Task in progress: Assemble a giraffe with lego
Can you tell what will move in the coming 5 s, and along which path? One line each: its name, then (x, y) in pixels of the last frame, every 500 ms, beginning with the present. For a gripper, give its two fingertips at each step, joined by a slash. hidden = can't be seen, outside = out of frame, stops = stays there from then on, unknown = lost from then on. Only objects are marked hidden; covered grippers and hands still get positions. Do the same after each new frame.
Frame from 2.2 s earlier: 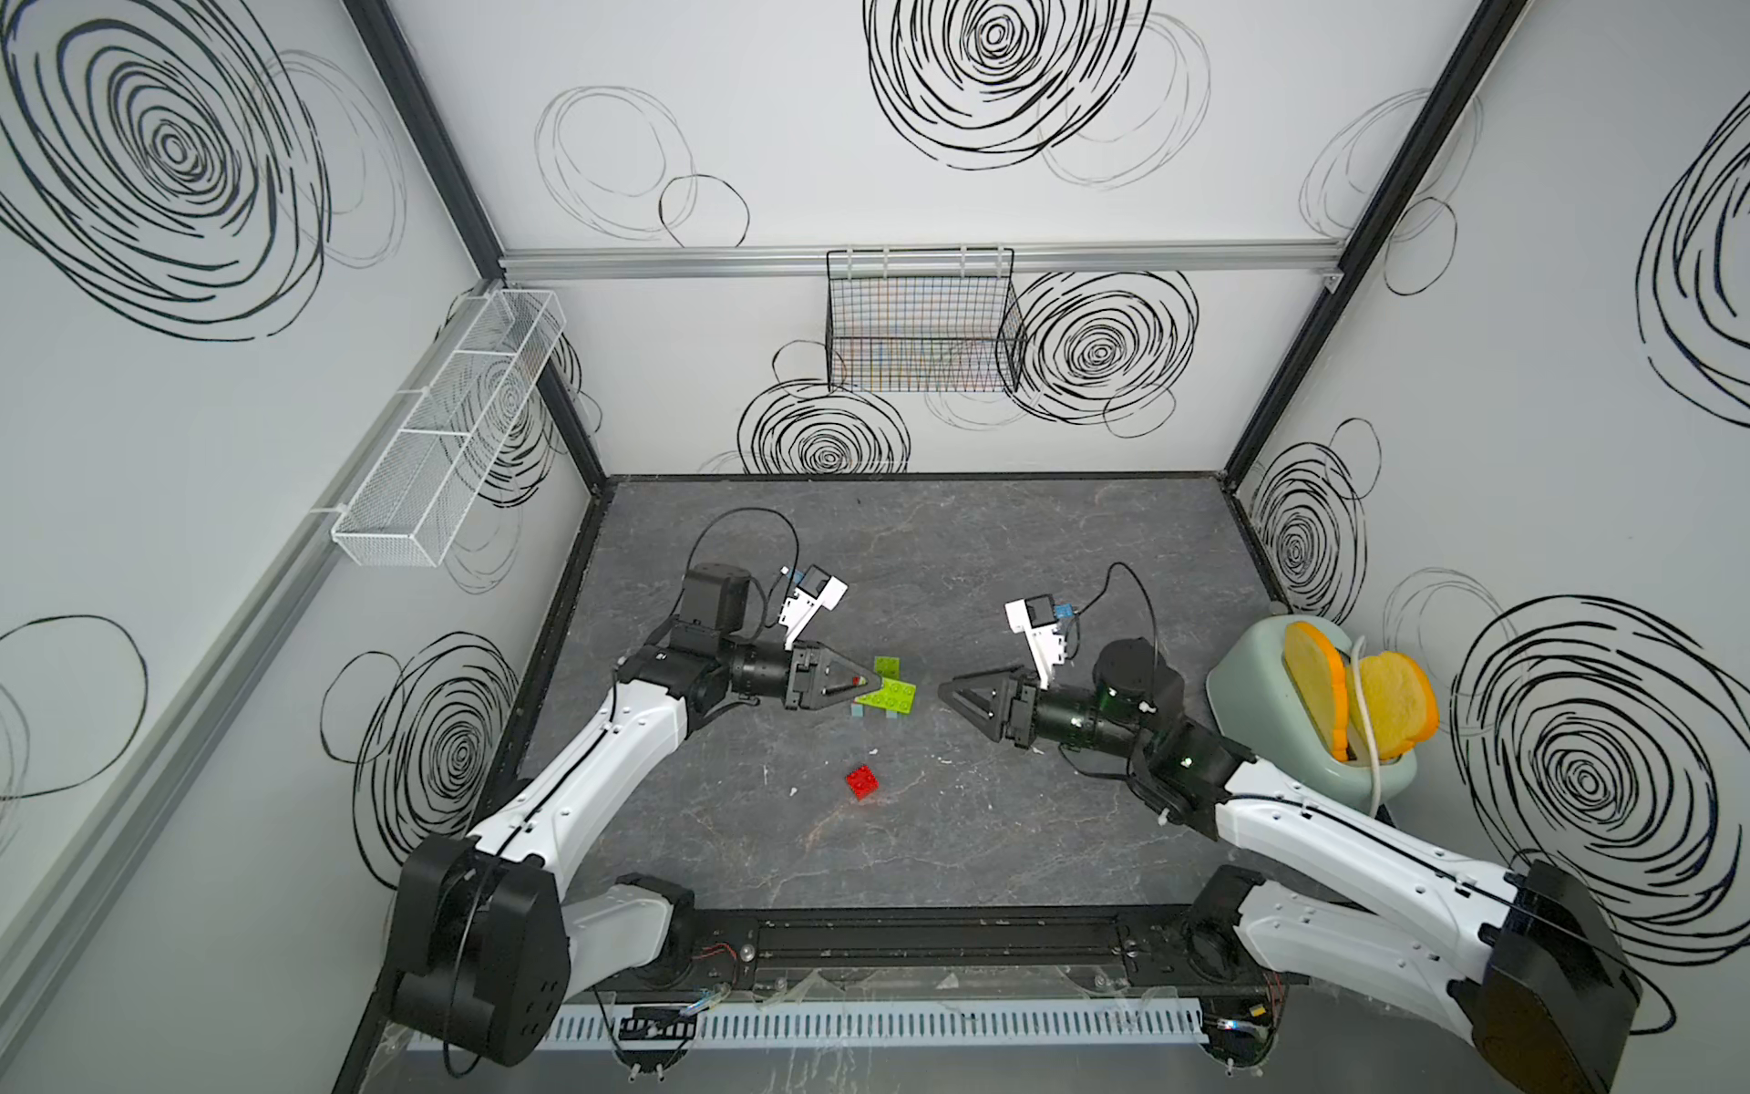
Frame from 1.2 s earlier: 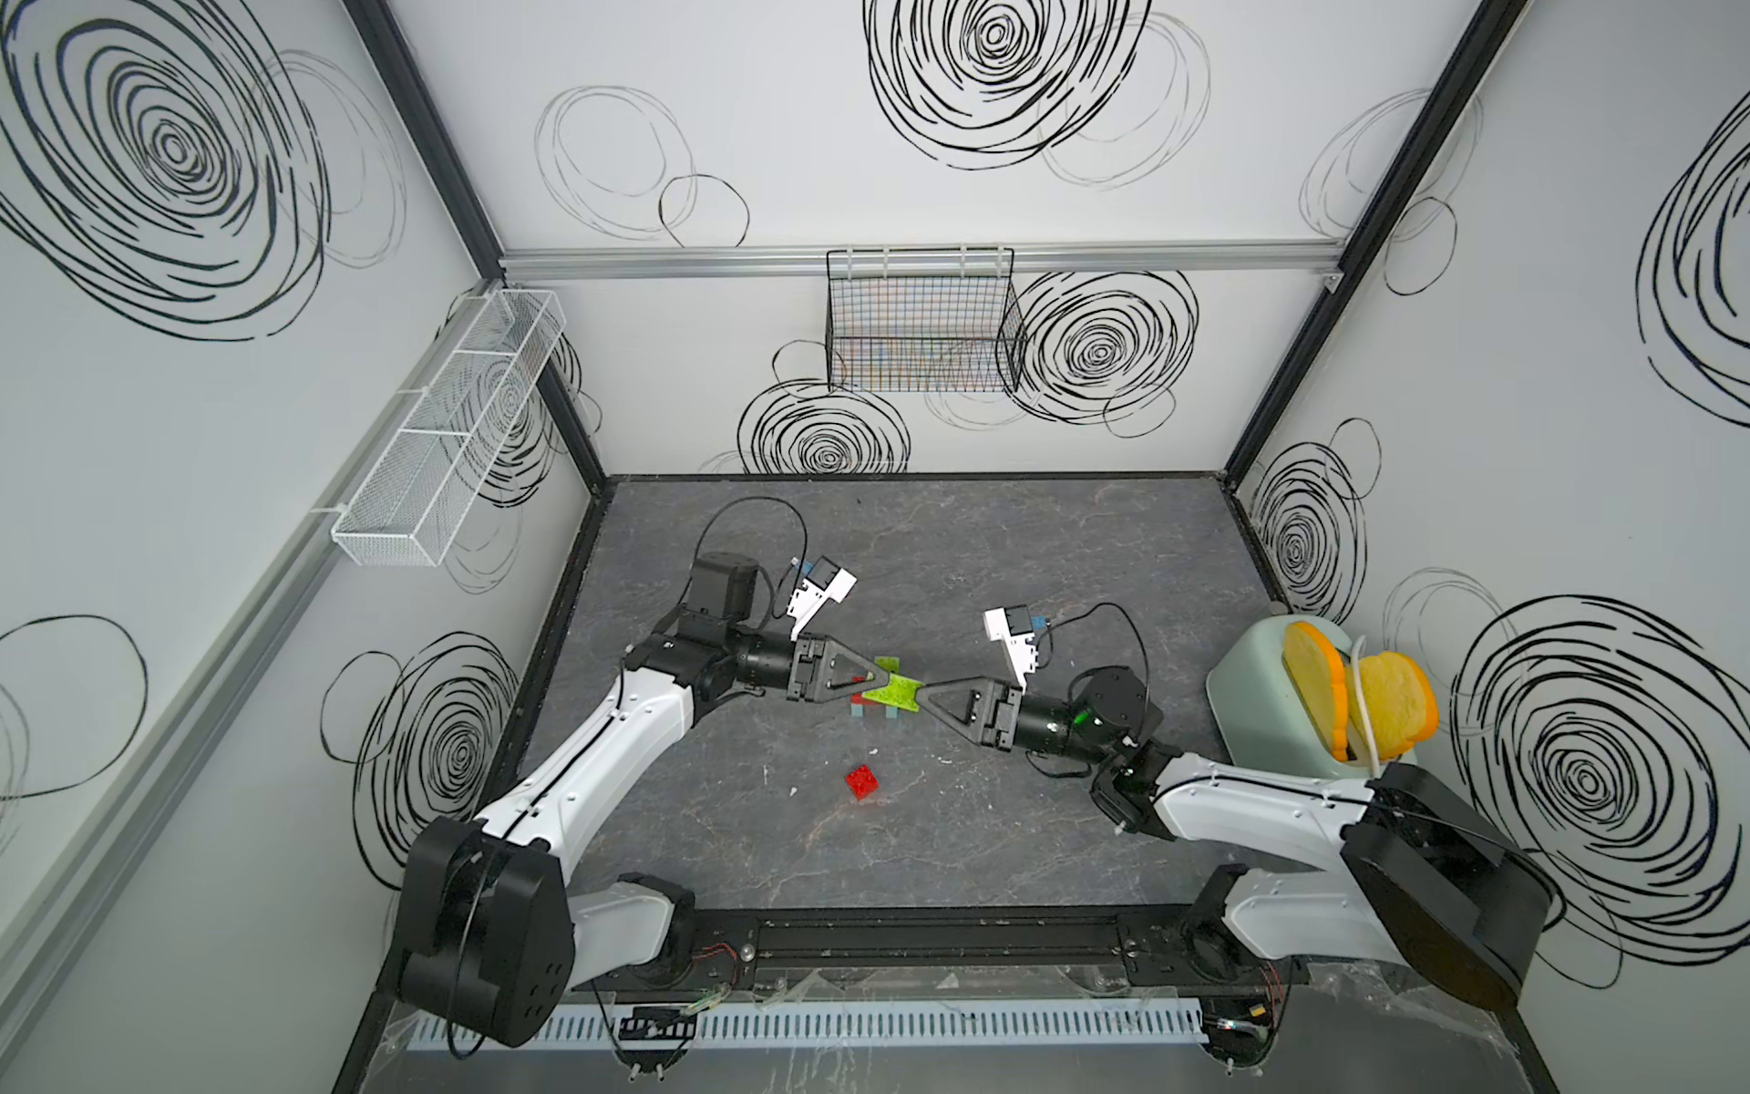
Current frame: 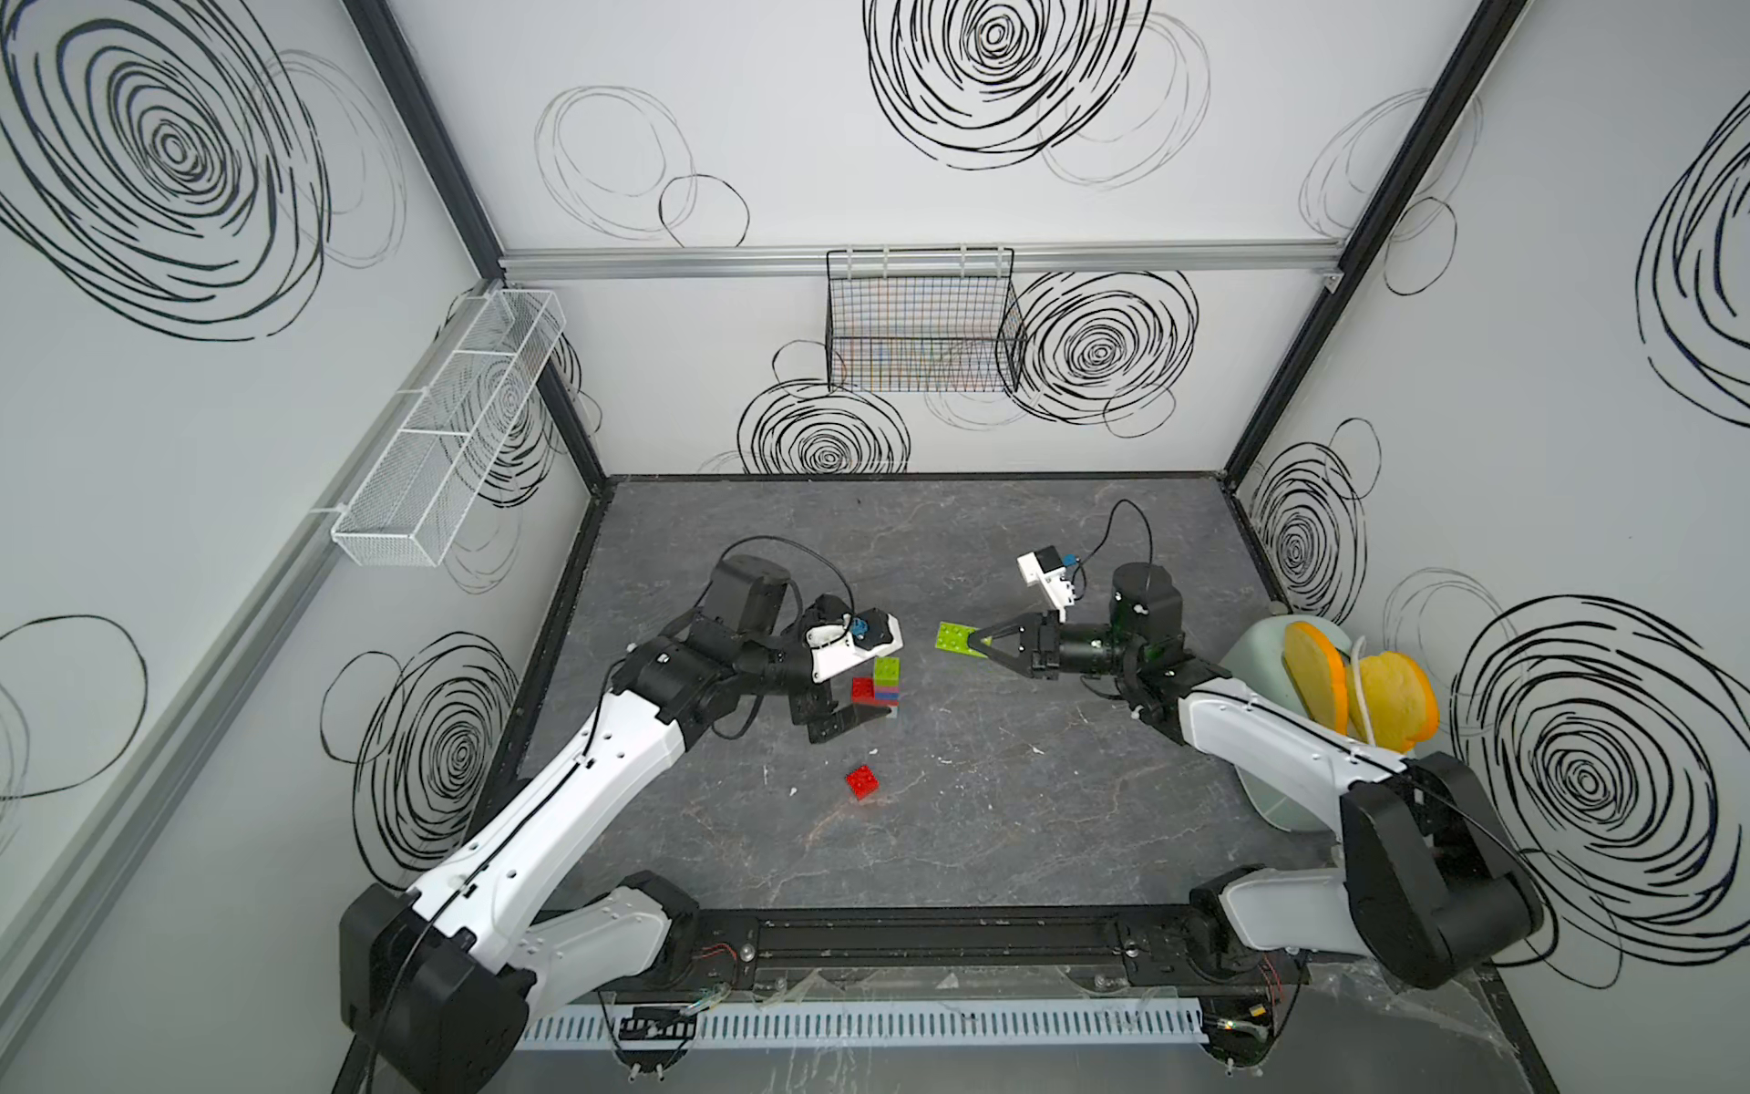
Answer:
lime green lego piece: (960, 640) (924, 665) stops
robot's left gripper: (871, 630)/(888, 707) (849, 614)/(887, 668) (834, 608)/(879, 645) (844, 618)/(888, 654) (849, 629)/(893, 664) (844, 621)/(889, 653) (844, 621)/(889, 653) (851, 632)/(897, 662) (864, 613)/(907, 638) stops
robot's right gripper: (969, 642)/(970, 644) (932, 661)/(933, 665) (908, 658)/(910, 662) (905, 657)/(906, 661) (907, 660)/(908, 664) (901, 660)/(903, 664) (908, 657)/(909, 661) (913, 659)/(915, 662) (915, 660)/(916, 663) (915, 660)/(917, 667) (940, 644)/(949, 658)

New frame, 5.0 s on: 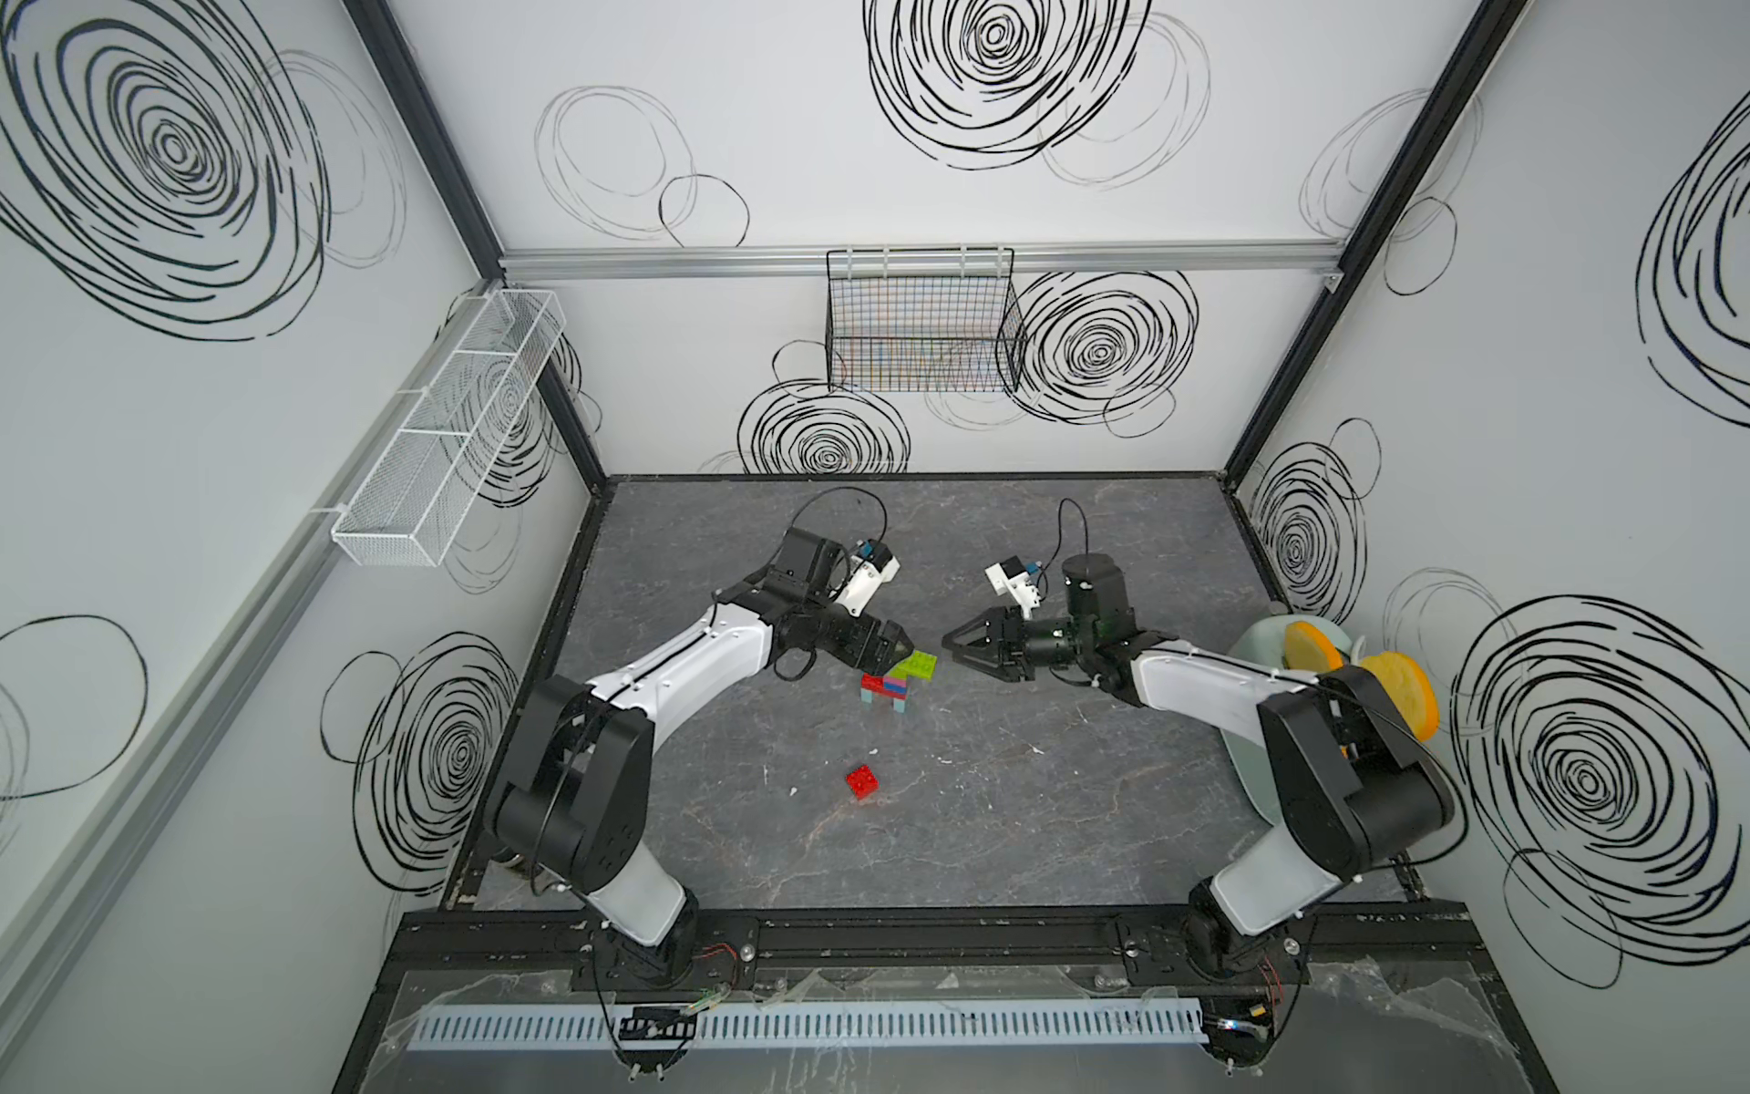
robot's left gripper: (865, 622)/(908, 647) (818, 596)/(869, 624) (748, 609)/(806, 636) stops
robot's right gripper: (942, 643)/(952, 656) (892, 726)/(920, 718) (847, 773)/(880, 752) (849, 780)/(880, 759) (846, 792)/(874, 772) (852, 786)/(871, 773) (865, 703)/(882, 688) (880, 636)/(893, 617) (885, 660)/(895, 641) stops

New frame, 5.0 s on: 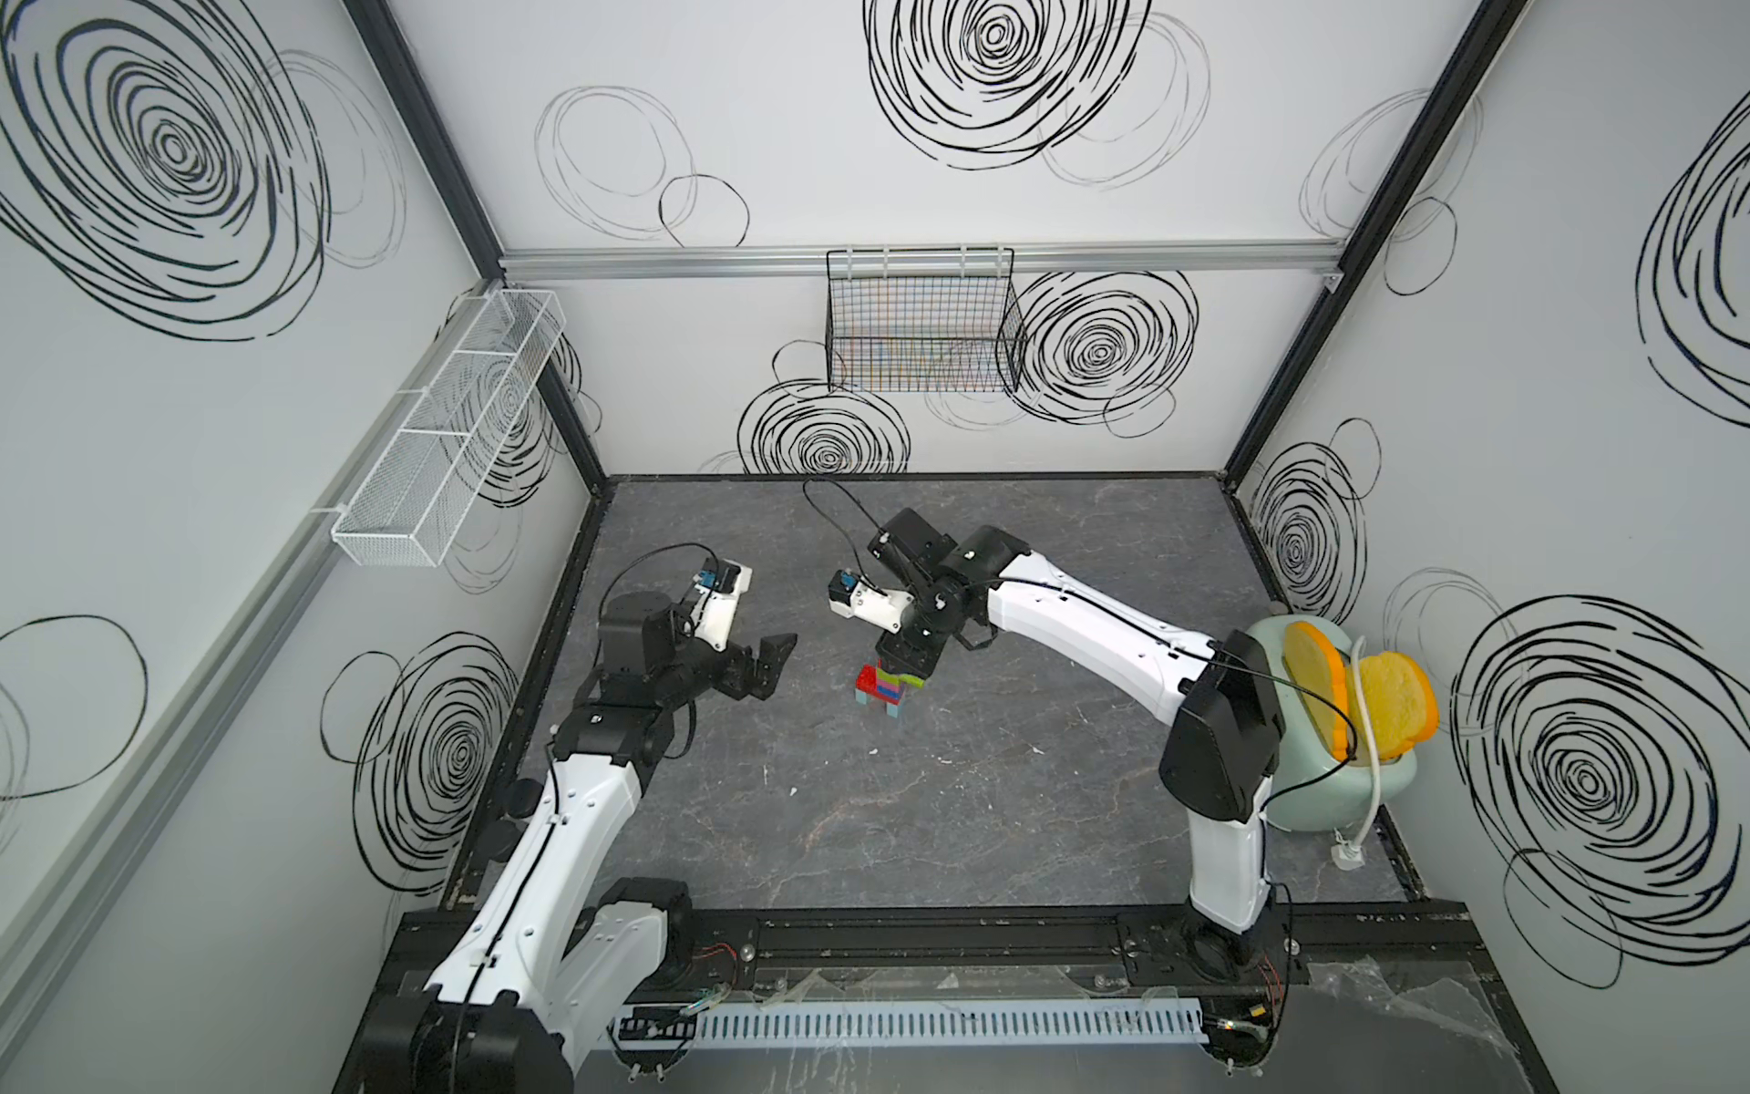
lime green lego piece: (902, 670) (903, 669) (901, 668) (887, 684) (891, 687) (891, 689) (889, 689) (902, 674) (925, 649) (941, 632) (941, 632)
small red lego brick: hidden hidden (888, 654) (876, 669) (880, 673) (880, 673) hidden hidden hidden hidden (941, 618)
robot's right gripper: (889, 666)/(899, 647) (889, 665)/(898, 646) (894, 658)/(905, 642) (872, 684)/(882, 666) (880, 682)/(890, 665) (878, 682)/(889, 665) (878, 688)/(889, 670) (878, 687)/(893, 662) (902, 644)/(942, 596) (953, 592)/(1004, 555) (1080, 656)/(1143, 637)

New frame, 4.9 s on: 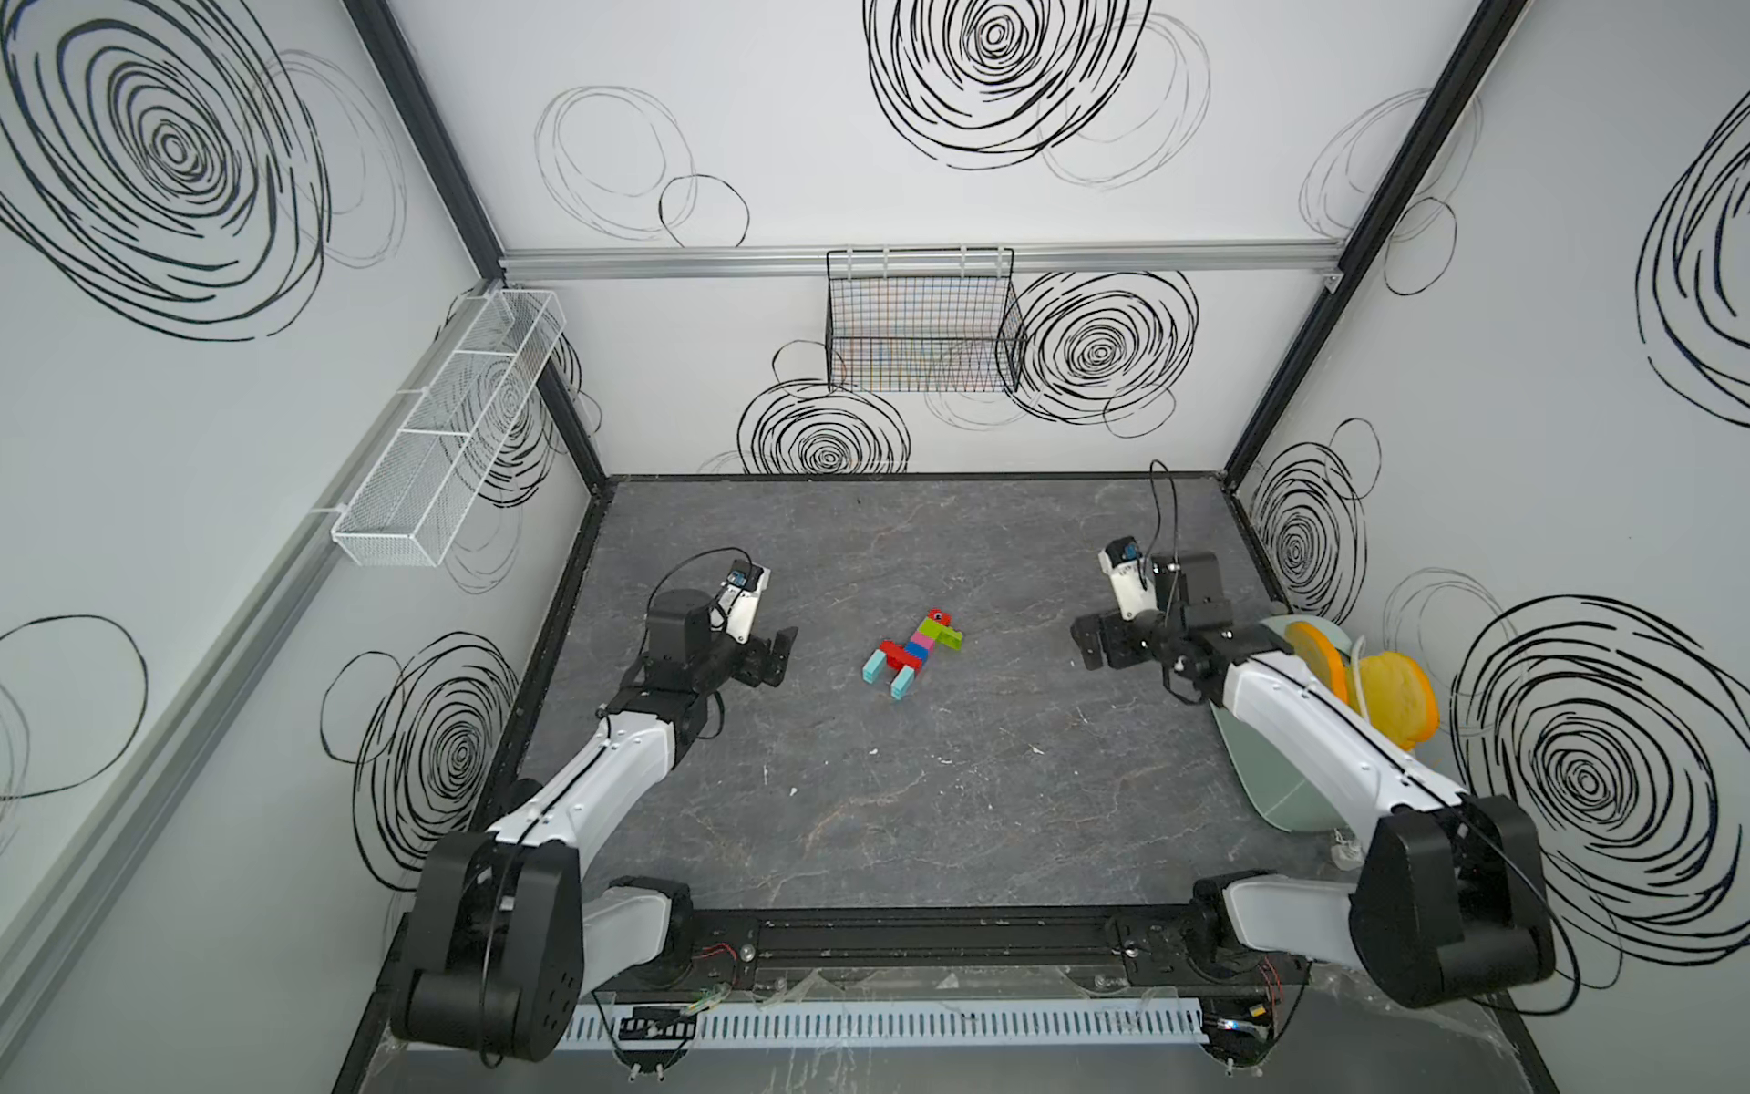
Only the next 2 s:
robot's left gripper: (735, 602)/(793, 628) (712, 607)/(774, 622) (693, 609)/(758, 615) stops
robot's right gripper: (1072, 632)/(1134, 614) (1111, 671)/(1178, 662) (1113, 628)/(1181, 620) stops

